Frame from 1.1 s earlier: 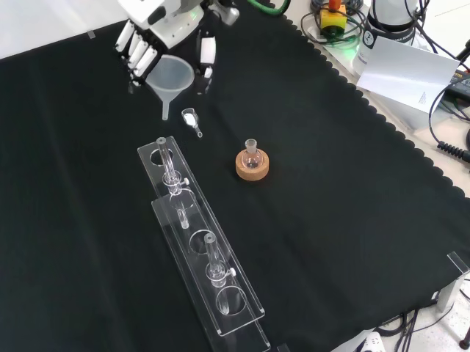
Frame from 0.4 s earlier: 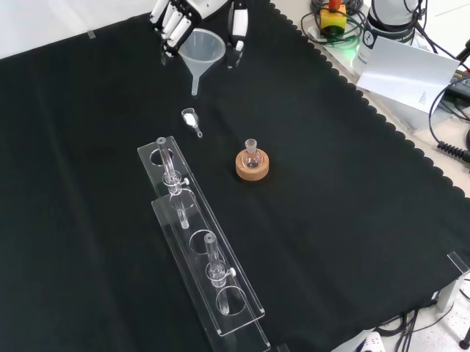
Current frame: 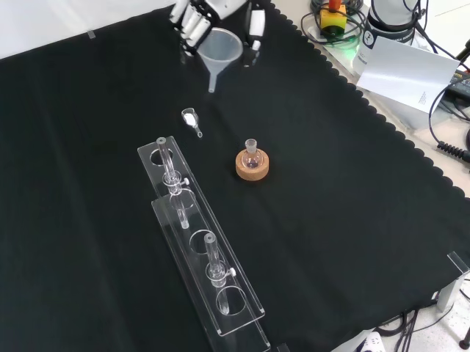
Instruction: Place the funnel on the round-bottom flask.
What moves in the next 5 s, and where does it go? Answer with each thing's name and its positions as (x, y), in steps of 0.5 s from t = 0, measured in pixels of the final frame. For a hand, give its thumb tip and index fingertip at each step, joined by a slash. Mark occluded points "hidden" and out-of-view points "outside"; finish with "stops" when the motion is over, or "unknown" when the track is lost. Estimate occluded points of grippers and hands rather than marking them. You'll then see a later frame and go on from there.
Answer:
translucent plastic funnel: (219, 54) (244, 74) (247, 86) (249, 95) (250, 98) (253, 105) (254, 110) (253, 111) (253, 112) (255, 113) (256, 114)
white five-fingered robot hand: (248, 63)/(189, 55) (270, 82)/(217, 78) (273, 95)/(222, 92) (274, 103)/(223, 101) (275, 106)/(224, 104) (279, 112)/(227, 112) (279, 117)/(228, 118) (278, 118)/(228, 118) (279, 120)/(228, 120) (281, 120)/(230, 121) (281, 121)/(231, 121)

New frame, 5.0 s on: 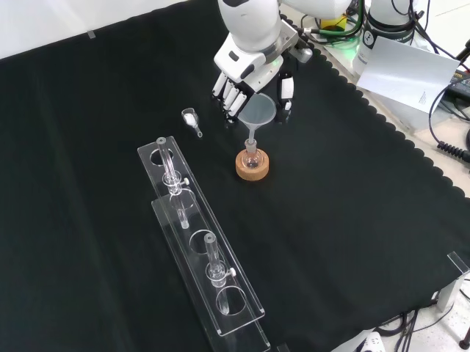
translucent plastic funnel: (256, 114) (256, 116) (256, 122) (256, 126) (255, 124) (254, 123) (253, 122) (252, 124) (253, 127) (248, 130) (247, 130)
white five-fingered robot hand: (281, 121)/(231, 121) (281, 122)/(231, 125) (281, 128)/(231, 131) (280, 132)/(231, 136) (279, 130)/(230, 133) (278, 128)/(229, 131) (278, 128)/(228, 130) (278, 129)/(228, 131) (278, 131)/(229, 135) (273, 129)/(223, 137) (274, 123)/(222, 128)

